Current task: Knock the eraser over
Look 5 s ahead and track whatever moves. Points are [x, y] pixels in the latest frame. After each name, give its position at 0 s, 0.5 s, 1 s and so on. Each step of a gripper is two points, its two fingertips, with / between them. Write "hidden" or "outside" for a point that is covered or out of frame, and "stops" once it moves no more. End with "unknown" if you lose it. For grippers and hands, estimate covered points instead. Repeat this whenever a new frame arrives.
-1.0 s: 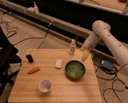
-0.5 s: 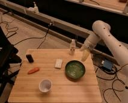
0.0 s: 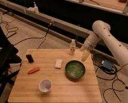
robot's right gripper: [83, 61]/[81, 52] [82, 61]/[81, 52] [82, 59]/[81, 55] [78, 57]/[78, 57] [67, 58]/[67, 57] [59, 58]/[59, 58] [57, 58]/[57, 58] [49, 61]/[49, 60] [39, 62]/[39, 62] [39, 62]/[39, 62] [38, 61]/[38, 61]

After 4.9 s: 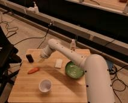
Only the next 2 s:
robot's right gripper: [38, 62]/[38, 61] [37, 57]/[37, 56] [34, 52]/[34, 51] [28, 53]/[28, 52] [31, 55]/[30, 55]

